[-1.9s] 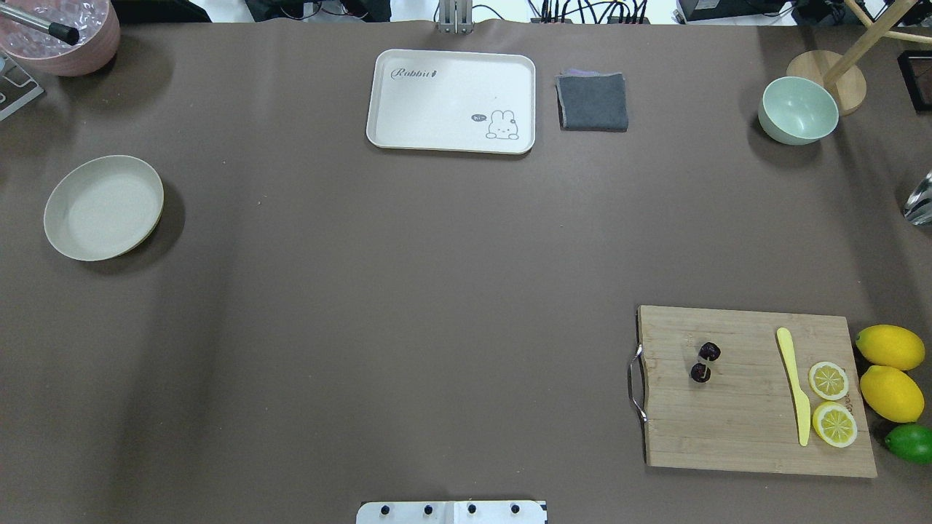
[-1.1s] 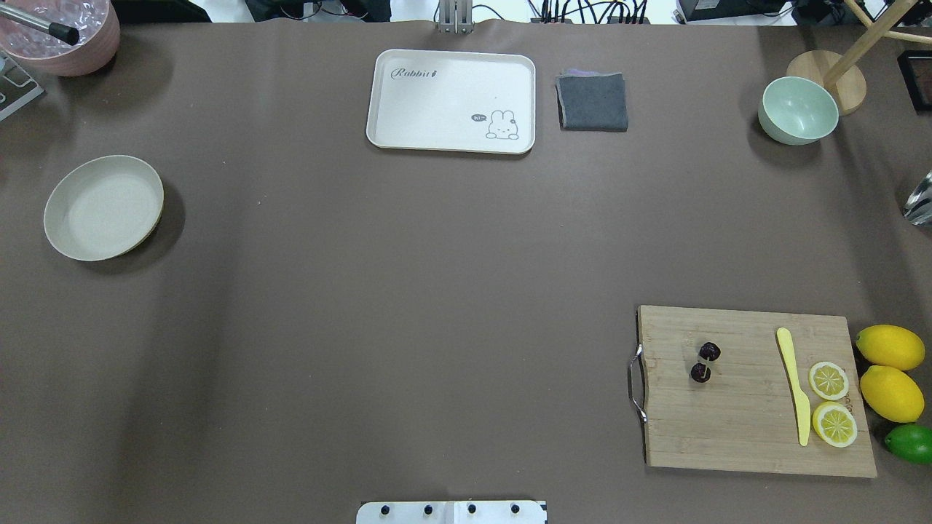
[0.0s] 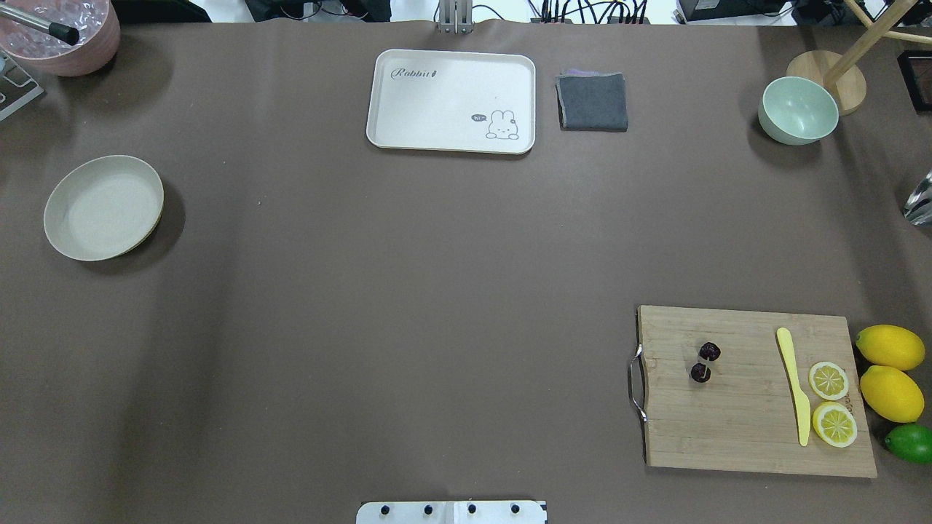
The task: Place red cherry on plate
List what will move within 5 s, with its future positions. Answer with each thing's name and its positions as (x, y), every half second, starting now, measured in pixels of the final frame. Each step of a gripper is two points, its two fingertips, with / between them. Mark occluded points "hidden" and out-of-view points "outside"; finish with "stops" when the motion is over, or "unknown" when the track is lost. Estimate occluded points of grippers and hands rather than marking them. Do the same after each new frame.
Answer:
robot's left gripper: outside outside outside outside outside outside outside (13, 185)/(58, 193) (27, 198)/(72, 207) (28, 204)/(68, 211) (48, 209)/(57, 211)

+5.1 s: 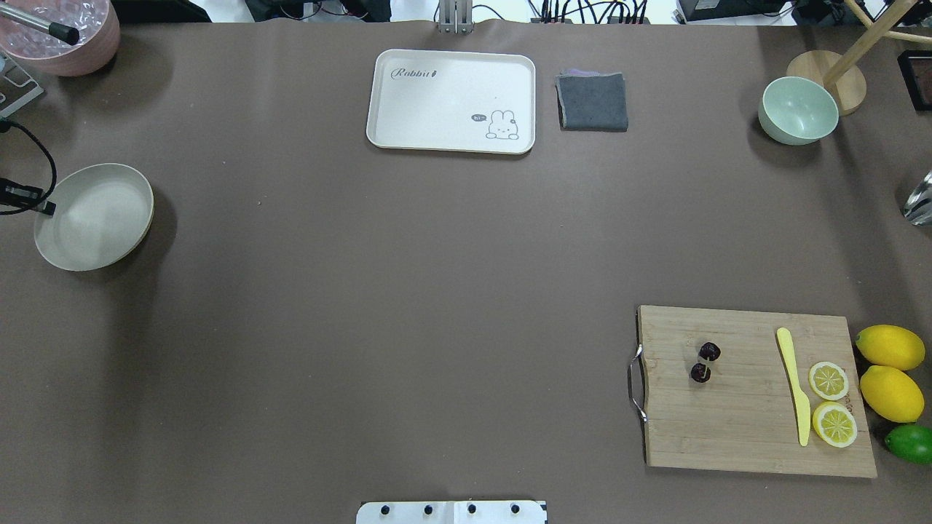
round cream plate: (93, 217) (92, 184) (115, 140) (259, 134) (374, 176) (425, 215) (440, 242) (454, 267) stops
robot's left gripper: (49, 209)/(55, 210) (29, 174)/(31, 174) (59, 143)/(62, 142) (204, 144)/(206, 143) (325, 184)/(327, 183) (382, 227)/(385, 227) (397, 248)/(399, 248) (396, 272)/(400, 272) (371, 258)/(411, 254) (349, 218)/(402, 216) (351, 216)/(403, 214)
robot's right gripper: outside outside outside outside (905, 156)/outside (844, 174)/(907, 191) (767, 226)/(828, 243) (726, 271)/(786, 287) (699, 306)/(759, 321) (682, 338)/(741, 353) (684, 358)/(731, 369)

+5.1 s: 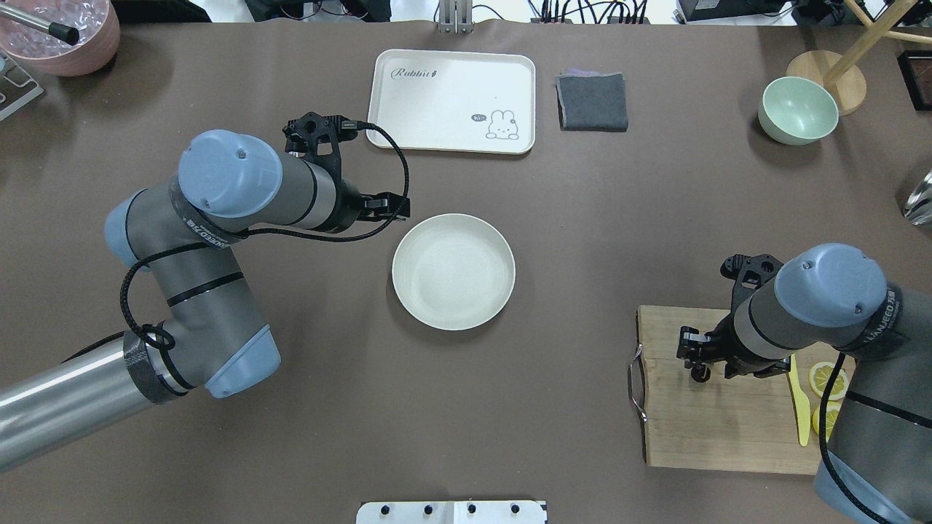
pair of dark red cherries: (705, 362) (697, 360) (659, 328) (574, 287) (503, 270) (456, 279) (450, 287) (444, 295) stops
robot's left gripper: (351, 216)/(403, 214) (345, 208)/(397, 206) (295, 157)/(348, 160) (200, 134)/(253, 139) (75, 130)/(130, 135) outside/(50, 138) outside/(19, 143) outside outside outside outside
robot's right gripper: (690, 363)/(725, 372) (705, 366)/(707, 366) (667, 334)/(669, 335) (575, 288)/(577, 289) (498, 261)/(499, 261) (461, 289)/(463, 289) (447, 277)/(473, 280) (535, 196)/(593, 202) (817, 151)/(879, 148) outside outside

